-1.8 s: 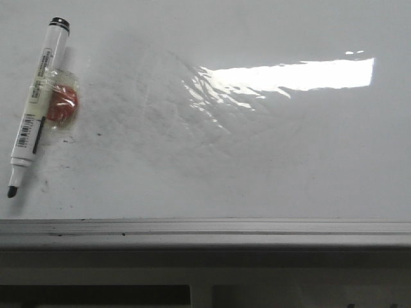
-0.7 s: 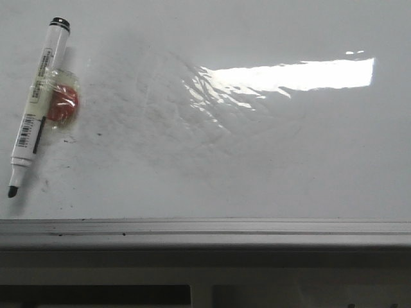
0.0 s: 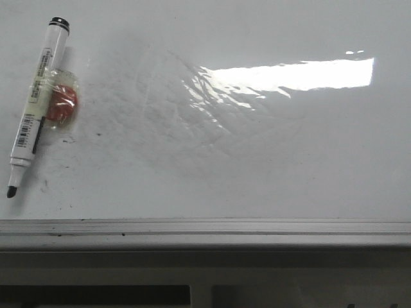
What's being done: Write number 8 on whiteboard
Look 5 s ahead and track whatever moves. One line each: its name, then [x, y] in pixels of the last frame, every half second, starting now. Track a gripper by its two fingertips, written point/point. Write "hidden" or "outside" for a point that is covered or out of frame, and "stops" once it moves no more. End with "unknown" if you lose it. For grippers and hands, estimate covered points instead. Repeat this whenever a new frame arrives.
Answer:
white marker with taped red magnet: [41, 105] [41, 105] [41, 105] [41, 105] [41, 105] [49, 102] [96, 76] [103, 77] [113, 87] [137, 56] [168, 13]
left gripper: outside outside outside outside [53, 132]/[37, 125] [51, 139]/[36, 129] [86, 132]/[70, 105] [95, 133]/[78, 103] [95, 145]/[85, 114] [9, 67]/[0, 64] outside
right gripper: outside outside outside outside outside outside [189, 0]/[220, 38] [123, 40]/[181, 41] [96, 35]/[153, 33] [130, 4]/[177, 4] outside

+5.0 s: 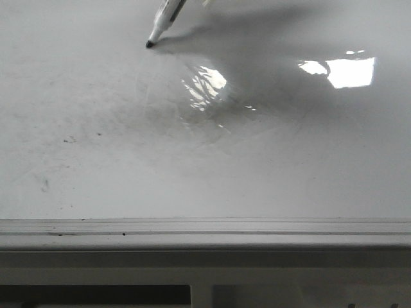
white marker with taped red magnet: [168, 13] [222, 35] [186, 20] [151, 15] [94, 42] [53, 64] [49, 66] [53, 109] [55, 117] stops
left gripper: outside outside outside outside outside [48, 130]/[31, 100] [44, 124]/[26, 101] [60, 152]/[40, 142] [67, 156]/[44, 151] [60, 144]/[27, 158] outside
right gripper: outside outside outside outside outside [36, 9]/[85, 13] [0, 3]/[96, 23] [8, 15]/[104, 32] [10, 20]/[106, 36] outside outside

